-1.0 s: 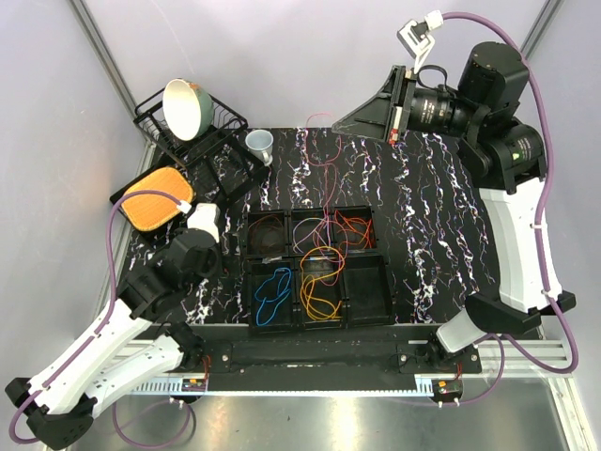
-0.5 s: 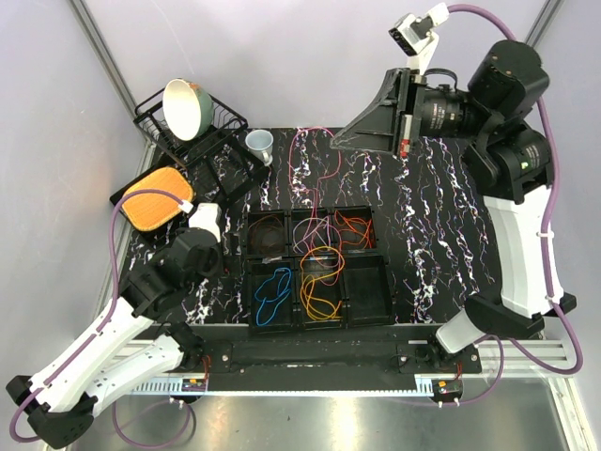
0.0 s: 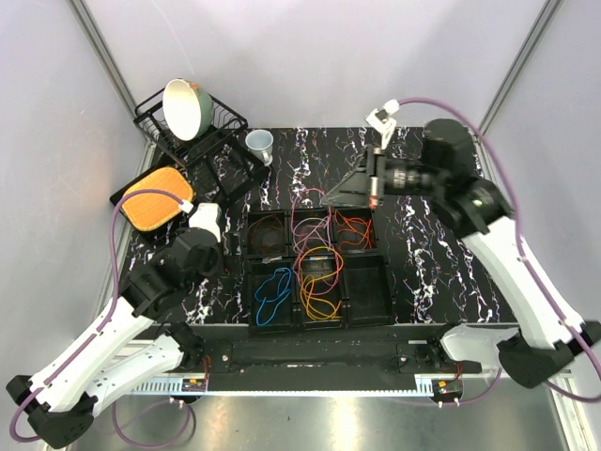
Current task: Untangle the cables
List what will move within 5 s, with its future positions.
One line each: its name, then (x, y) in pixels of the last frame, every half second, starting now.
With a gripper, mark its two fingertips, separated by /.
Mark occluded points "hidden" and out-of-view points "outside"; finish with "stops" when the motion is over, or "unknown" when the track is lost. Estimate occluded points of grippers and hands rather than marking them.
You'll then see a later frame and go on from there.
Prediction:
pink cable: (315, 243) (317, 256) (318, 267) (315, 274) (322, 271) stops
robot's left gripper: (208, 253)/(242, 256) (208, 253)/(242, 256) (209, 254)/(242, 256) (209, 254)/(242, 256) (209, 254)/(243, 257) (207, 253)/(241, 255) (205, 253)/(240, 254) (205, 253)/(240, 254) (205, 253)/(240, 254) (184, 242)/(221, 238) (171, 236)/(205, 231)
robot's right gripper: (322, 199)/(322, 199) (319, 221)/(319, 221) (328, 272)/(328, 272) (326, 289)/(329, 290) (335, 248)/(359, 245) (370, 211)/(402, 212) (423, 200)/(453, 208) (427, 206)/(455, 214) (418, 207)/(446, 212) stops

